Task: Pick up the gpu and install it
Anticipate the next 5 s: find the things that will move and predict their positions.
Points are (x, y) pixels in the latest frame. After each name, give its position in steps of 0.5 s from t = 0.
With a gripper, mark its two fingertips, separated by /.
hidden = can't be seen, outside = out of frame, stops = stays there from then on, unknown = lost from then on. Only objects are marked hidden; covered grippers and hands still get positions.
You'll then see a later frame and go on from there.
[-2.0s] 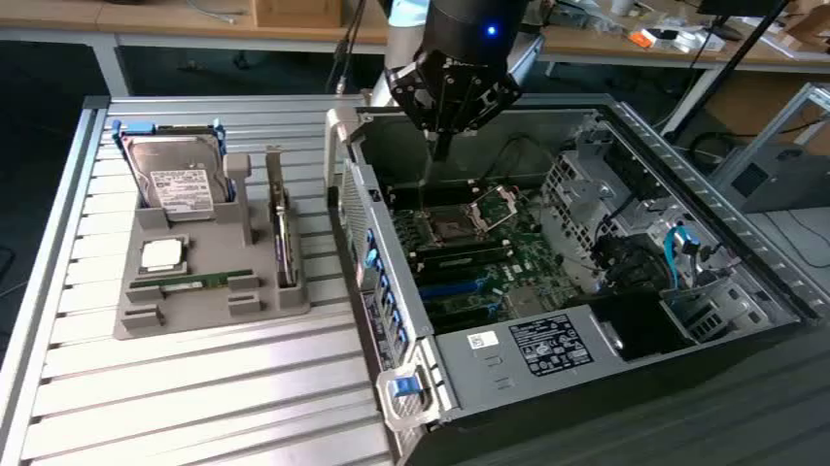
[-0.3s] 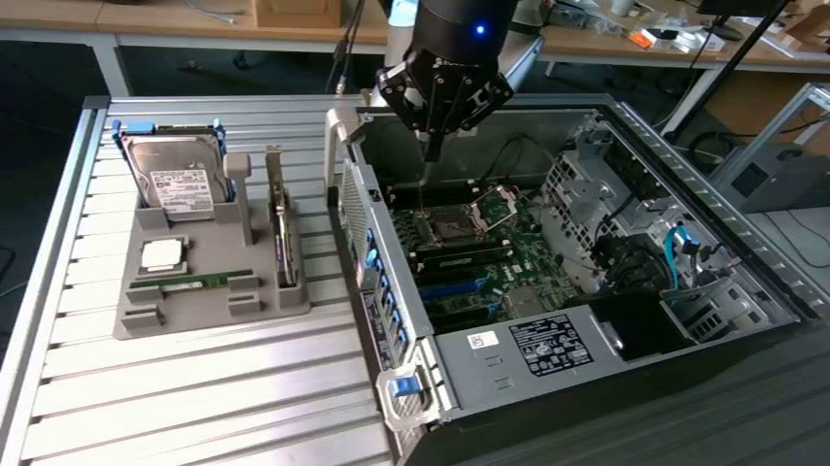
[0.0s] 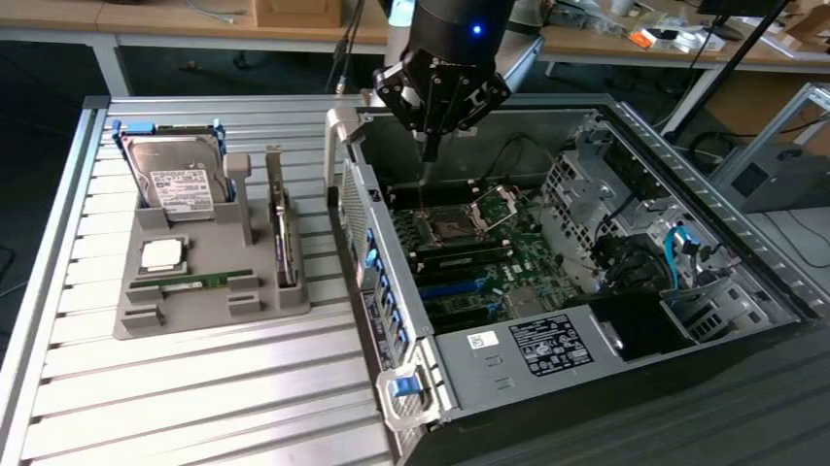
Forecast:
gripper: (425, 154)/(425, 154) (422, 154)/(422, 154) (419, 154)/(419, 154) (416, 154)/(416, 154) (414, 155)/(413, 155) (410, 155)/(410, 155) (405, 155)/(405, 155) (403, 155)/(402, 155) stops

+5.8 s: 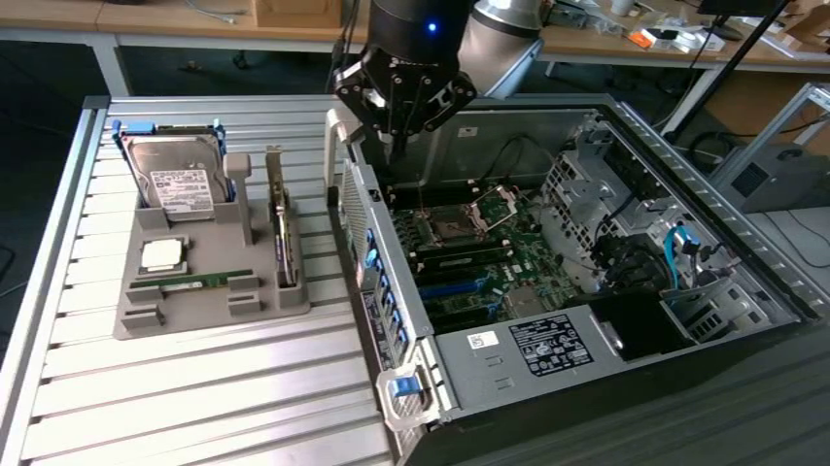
gripper: (393, 156)/(393, 156) (392, 156)/(391, 156) (389, 156)/(389, 156) (387, 156)/(386, 156) (384, 156)/(383, 156) (382, 156)/(381, 156) (380, 156)/(379, 156) (377, 157)/(377, 157) stops

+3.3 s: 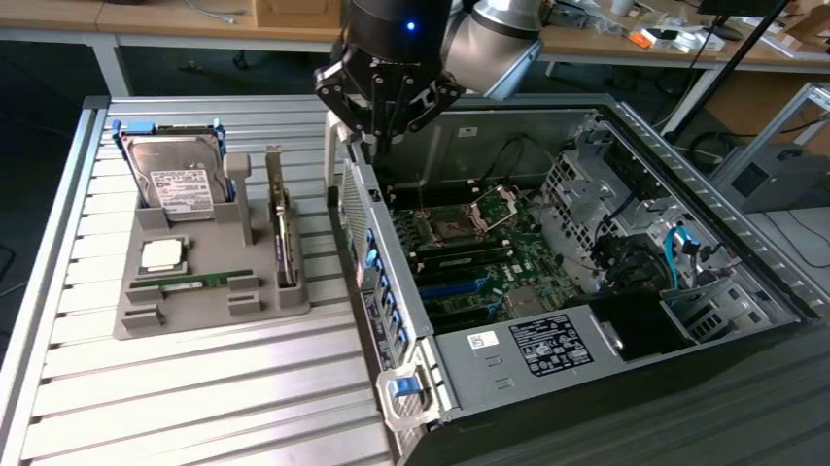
gripper: (378, 157)/(377, 157) (375, 157)/(375, 157) (374, 157)/(373, 157) (372, 157)/(371, 157) (370, 157)/(369, 157) (368, 157)/(368, 157) (366, 157)/(365, 157) (364, 157)/(363, 157) stops

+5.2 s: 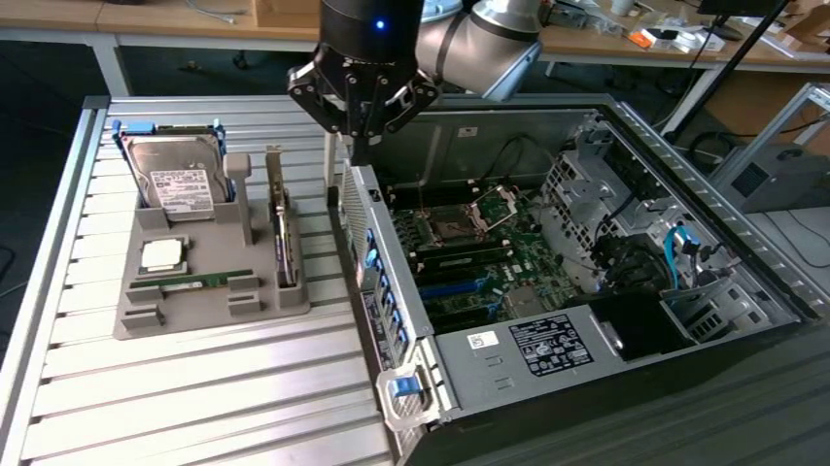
gripper: (357, 158)/(357, 158) (355, 158)/(355, 158) (353, 158)/(352, 158) (351, 158)/(350, 158) (349, 158)/(348, 158) (347, 158)/(346, 158) (345, 158)/(345, 158) (344, 158)/(343, 158) stops

